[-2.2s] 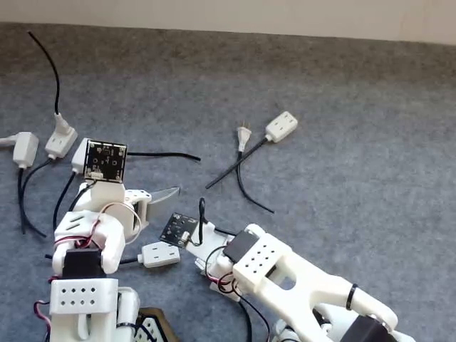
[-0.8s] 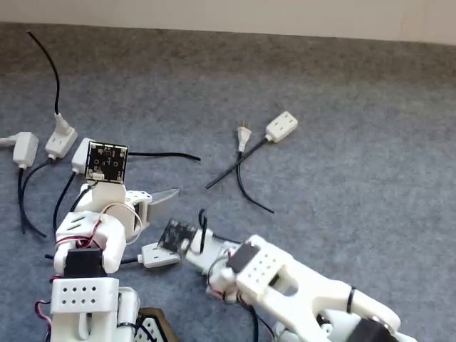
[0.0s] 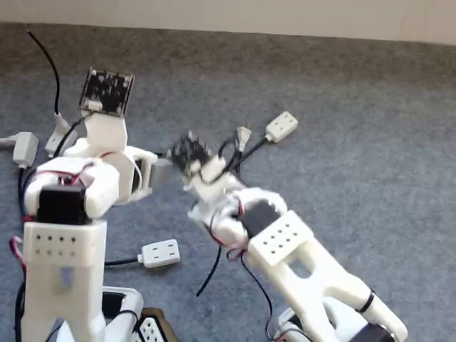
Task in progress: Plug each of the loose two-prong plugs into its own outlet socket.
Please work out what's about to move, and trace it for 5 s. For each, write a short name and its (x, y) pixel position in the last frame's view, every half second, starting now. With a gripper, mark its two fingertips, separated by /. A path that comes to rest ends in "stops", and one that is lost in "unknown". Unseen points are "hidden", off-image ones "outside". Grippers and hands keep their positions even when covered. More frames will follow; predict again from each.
white two-prong plug with black cord: (203, 216) (208, 219) (207, 214) (209, 216) (212, 220) (191, 225) (163, 233) (167, 242) (167, 243) (167, 244) (172, 241)
left gripper: (178, 165)/(120, 180) (190, 191)/(135, 202) (195, 201)/(140, 209) (183, 192)/(127, 204) (129, 155)/(75, 172) (58, 123)/(19, 140) (23, 129)/(2, 144) (16, 131)/(0, 146) (15, 132)/(0, 147) (12, 133)/(0, 148) (11, 133)/(0, 148)
right gripper: (202, 224)/(212, 214) (205, 226)/(215, 215) (205, 222)/(215, 210) (207, 223)/(217, 212) (208, 227)/(219, 217) (185, 230)/(196, 222) (155, 239)/(167, 231) (160, 248)/(171, 239) (159, 248)/(171, 240) (159, 250)/(171, 241) (163, 245)/(176, 237)

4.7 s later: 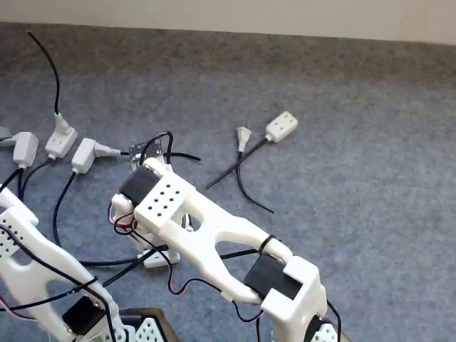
white outlet socket with black cord: (159, 254) (169, 250) (170, 249) (170, 249) (170, 249) (170, 249) (170, 249) (168, 230) (125, 160) (119, 133) (121, 129)
white two-prong plug with black cord: (167, 245) (175, 239) (173, 245) (173, 244) (173, 244) (173, 244) (173, 244) (173, 219) (125, 144) (121, 113) (127, 111)
left gripper: (11, 133)/(0, 148) (11, 133)/(0, 148) (11, 133)/(0, 148) (28, 138)/(2, 151) (90, 157)/(49, 158) (155, 234)/(133, 206) (168, 274)/(156, 236) (164, 250)/(155, 225) (121, 177)/(112, 158) (120, 146)/(107, 130) (124, 117)/(100, 109)
right gripper: (159, 250)/(171, 242) (166, 242)/(179, 234) (170, 250)/(182, 241) (177, 197)/(194, 186) (238, 162)/(258, 154) (288, 235)/(309, 229) (294, 261)/(314, 255) stops

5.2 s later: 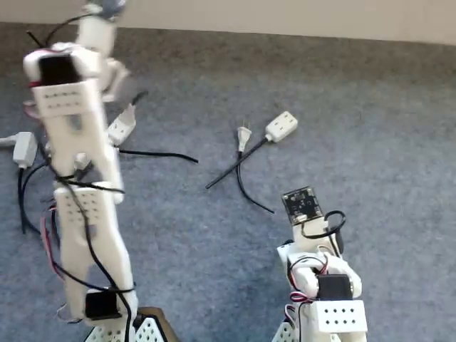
white outlet socket with black cord: (121, 129) (130, 133) (130, 133) (130, 133) hidden hidden (130, 133) stops
white two-prong plug with black cord: (130, 113) (150, 132) stops
white outlet socket with black cord: (281, 128) (281, 128) (281, 128) (277, 131) (250, 148) (214, 193) (194, 237) (192, 238) (193, 239) (195, 241) (197, 243)
white two-prong plug with black cord: (243, 138) (243, 138) (243, 140) (233, 140) (215, 138) (188, 182) (163, 249) stops
left gripper: (125, 104)/(96, 100) (229, 134)/(207, 124) (240, 164)/(232, 144) (228, 157)/(223, 143) (203, 156)/(199, 145) (162, 197)/(159, 186) (123, 241)/(118, 227) (144, 231)/(139, 213) (182, 260)/(180, 225) (189, 268)/(188, 226) (192, 259)/(190, 221)
right gripper: (296, 262)/(316, 257) (310, 261)/(330, 259) (313, 261)/(333, 260) (313, 261)/(333, 260) (312, 260)/(332, 259) (311, 260)/(331, 259) stops

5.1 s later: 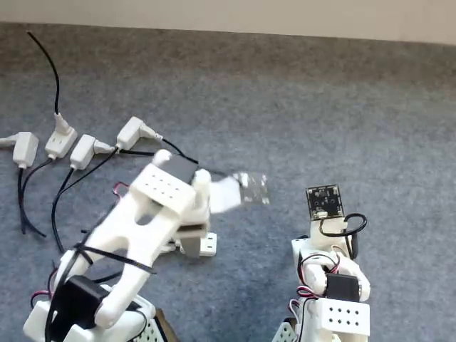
white outlet socket with black cord: (197, 244) (197, 244) (196, 234) (195, 224) (193, 207) (193, 207) (193, 208) (194, 226) (195, 249) (195, 257) (195, 257)
white two-prong plug with black cord: (163, 248) (163, 248) (163, 241) (162, 234) (173, 205) (208, 173) (232, 172) (232, 173) stops
left gripper: (192, 257)/(191, 219) (155, 255)/(147, 228) (148, 251)/(143, 230) (142, 247)/(138, 231) (150, 217)/(147, 204) (189, 186)/(185, 171) (203, 191)/(198, 173) (184, 223)/(181, 203) (174, 257)/(171, 237) (155, 250)/(150, 234) (129, 219)/(119, 209)
right gripper: (308, 260)/(328, 258) (308, 260)/(328, 258) (308, 260)/(328, 258) (308, 260)/(328, 258) (308, 260)/(328, 258) (308, 260)/(328, 258) (308, 260)/(328, 258) (308, 260)/(328, 258) (308, 260)/(328, 258) (293, 244)/(315, 242) (268, 216)/(293, 214)

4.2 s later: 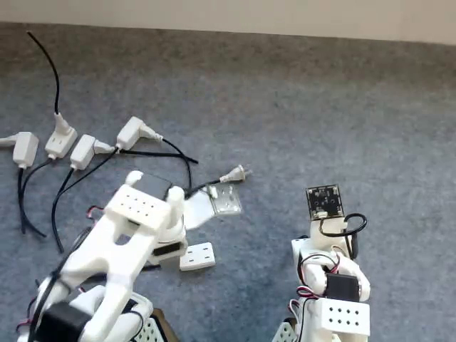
white outlet socket with black cord: (195, 257) (195, 257) (195, 257) (195, 257) (195, 257) (195, 257) (195, 257) (195, 276) (195, 288) stops
white two-prong plug with black cord: (234, 175) (234, 175) (234, 175) (234, 175) (234, 176) (234, 177) (240, 175) (242, 188) hidden hidden hidden
left gripper: (171, 269)/(168, 249) (145, 238)/(137, 224) (119, 206)/(106, 199) (86, 184)/(72, 183) (77, 188)/(62, 187) (71, 190)/(57, 190) stops
right gripper: (308, 260)/(328, 258) (283, 233)/(306, 231) (259, 205)/(284, 203) (236, 182)/(262, 183) (232, 182)/(252, 187) (231, 180)/(246, 187) (237, 176)/(248, 183) (240, 188)/(252, 190) (255, 203)/(264, 193) (255, 217)/(264, 206) (257, 215)/(265, 205)

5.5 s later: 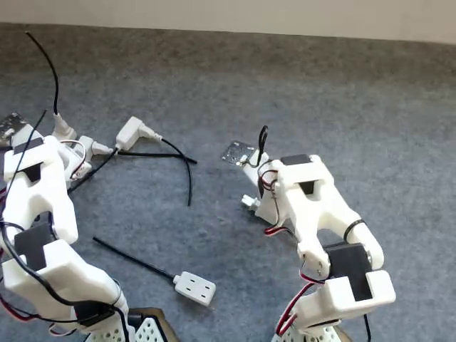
white two-prong plug with black cord: (253, 204) (252, 202) hidden hidden hidden hidden hidden hidden hidden (209, 224) (209, 226)
left gripper: (73, 189)/(59, 189) (75, 188)/(61, 188) (76, 188)/(61, 188) (89, 184)/(73, 182) (111, 178)/(91, 173) (132, 171)/(110, 163) (159, 190)/(125, 189) (188, 214)/(138, 225) (202, 222)/(146, 241) (202, 216)/(145, 240) (201, 218)/(145, 240)
right gripper: (258, 214)/(266, 203) (257, 214)/(265, 203) (255, 214)/(263, 203) (246, 225)/(255, 214) (234, 244)/(242, 232) (222, 262)/(230, 250) (219, 261)/(228, 250) (219, 256)/(229, 245) (218, 249)/(228, 239) (214, 239)/(224, 227) (213, 236)/(222, 224)

